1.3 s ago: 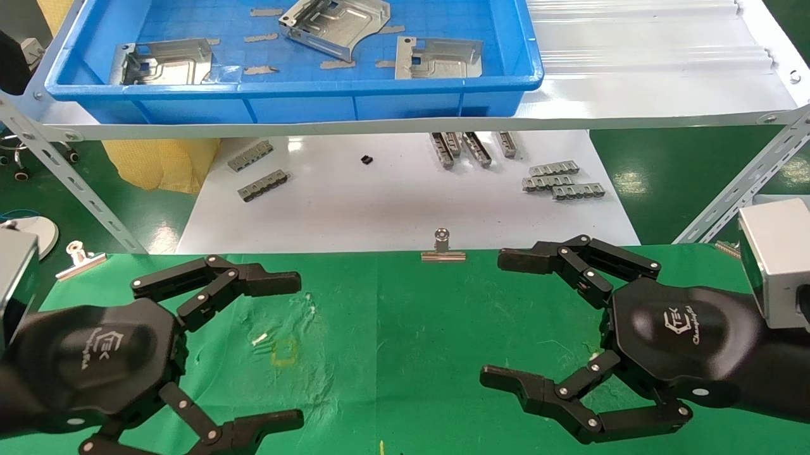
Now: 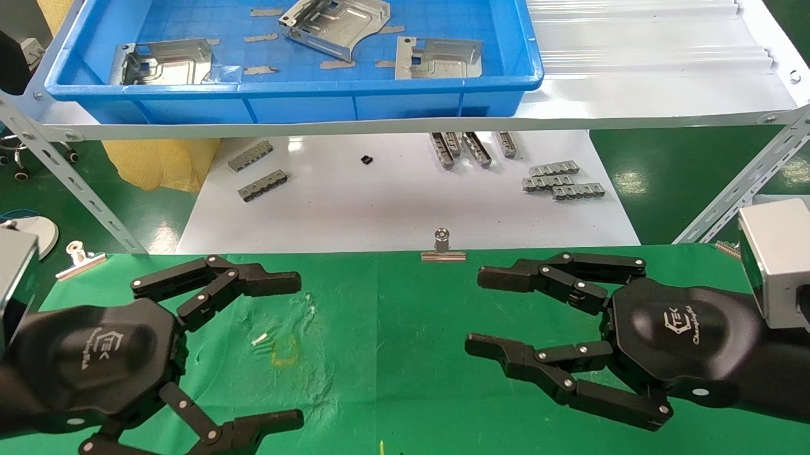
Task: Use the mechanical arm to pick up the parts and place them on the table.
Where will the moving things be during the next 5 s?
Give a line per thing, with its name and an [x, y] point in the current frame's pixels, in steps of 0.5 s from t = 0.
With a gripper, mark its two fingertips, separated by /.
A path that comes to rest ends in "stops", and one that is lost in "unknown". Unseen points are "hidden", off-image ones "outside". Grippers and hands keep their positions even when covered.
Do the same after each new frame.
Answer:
stamped metal plate with curved cutout: [335, 23] [335, 23] [335, 23] [337, 21] [341, 17] [344, 14] [349, 3] [316, 113] [292, 275] [283, 351] [285, 351]
robot's left gripper: [304, 376]/[298, 268] [327, 73]/[291, 11] outside [338, 2]/outside [332, 1]/outside outside outside [309, 61]/[305, 50] [299, 273]/[299, 263] [295, 311]/[295, 303] [296, 314]/[297, 303]
robot's right gripper: [518, 337]/[522, 283] [513, 317]/[514, 298] [513, 310]/[513, 305] [513, 313]/[513, 302] [515, 329]/[518, 289] [525, 350]/[529, 275] [531, 359]/[535, 270] stops

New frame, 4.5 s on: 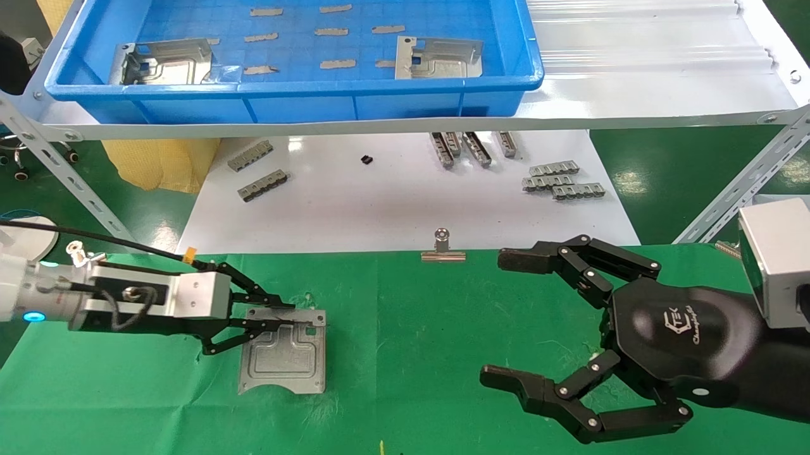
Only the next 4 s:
robot's left gripper: [295, 311]/[295, 303] [296, 314]/[297, 303] [297, 303]/[293, 276] [298, 308]/[289, 260] [302, 305]/[289, 245] [304, 309]/[290, 240] [303, 342]/[293, 255] [304, 400]/[300, 287] [304, 398]/[300, 286]

